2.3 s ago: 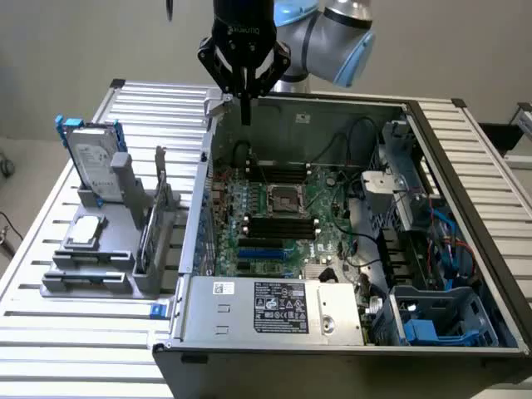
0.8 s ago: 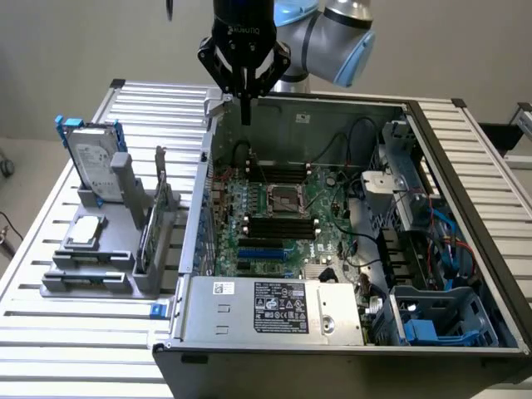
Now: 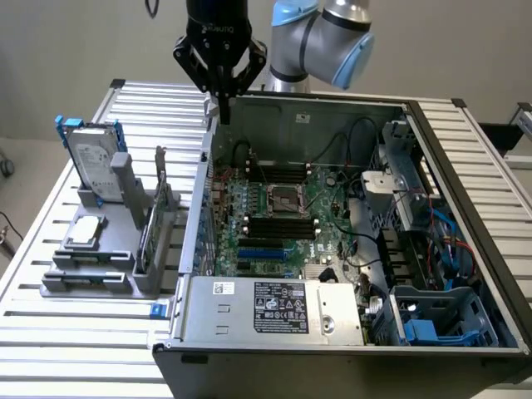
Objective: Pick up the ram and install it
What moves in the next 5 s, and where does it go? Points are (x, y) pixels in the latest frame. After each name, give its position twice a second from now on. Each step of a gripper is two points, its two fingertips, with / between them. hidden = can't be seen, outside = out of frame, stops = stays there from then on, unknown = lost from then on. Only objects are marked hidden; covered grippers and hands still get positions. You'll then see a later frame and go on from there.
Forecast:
black two-finger gripper: (223, 124)/(228, 124) (208, 123)/(213, 123) (195, 124)/(200, 124) (184, 126)/(189, 126) (173, 128)/(178, 128) (163, 130)/(168, 130) (148, 133)/(153, 133) (133, 135)/(138, 135) (117, 138)/(122, 138) (101, 141)/(106, 141) (85, 144)/(90, 144)

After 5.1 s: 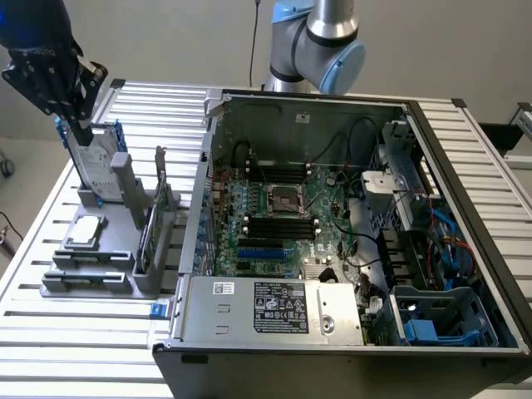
black two-finger gripper: (82, 145)/(87, 145) (74, 150)/(79, 150) (66, 155)/(72, 155) (60, 160)/(65, 160) (52, 166)/(56, 166) (46, 170)/(51, 170) (43, 172)/(48, 172) stops

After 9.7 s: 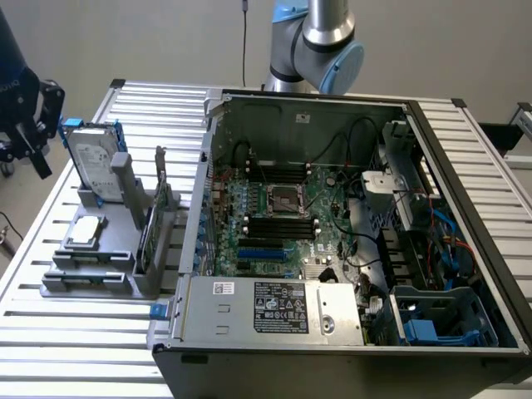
black two-finger gripper: (44, 178)/(48, 175) (44, 179)/(48, 175) (44, 179)/(48, 176) (44, 180)/(48, 177) (44, 181)/(47, 178) (44, 182)/(48, 179) (45, 184)/(48, 180) (45, 187)/(48, 183) (45, 196)/(52, 186) (44, 208)/(57, 190) (46, 217)/(60, 195)

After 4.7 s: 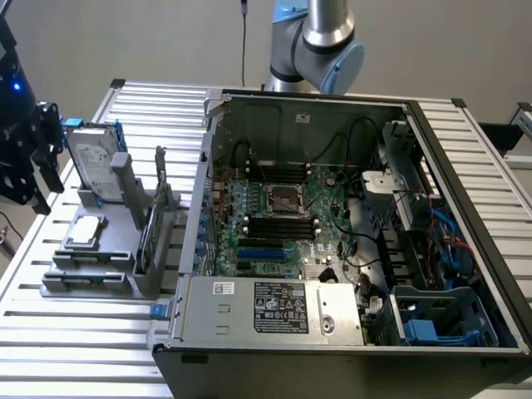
black two-finger gripper: (43, 213)/(58, 191) (48, 220)/(62, 198) (52, 227)/(65, 205) (56, 234)/(68, 212) (59, 242)/(70, 219) (61, 249)/(72, 225) (64, 257)/(74, 232) (67, 263)/(76, 238) (69, 268)/(77, 244) (72, 274)/(79, 250) (74, 280)/(80, 256)

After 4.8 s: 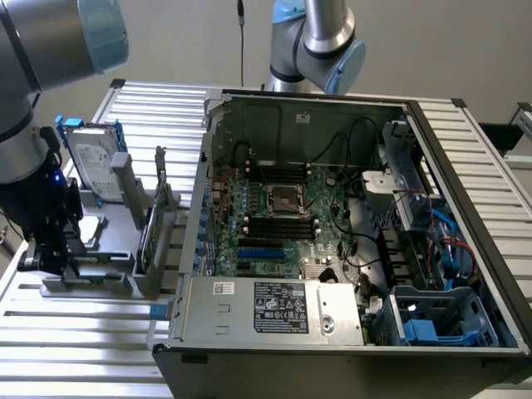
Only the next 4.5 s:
black two-finger gripper: (73, 278)/(80, 254) (75, 283)/(81, 259) (76, 287)/(83, 262) (77, 288)/(84, 264) (78, 290)/(86, 266) (80, 291)/(87, 267) (81, 290)/(87, 270) (82, 289)/(87, 273) (83, 287)/(86, 276) (84, 285)/(86, 279)

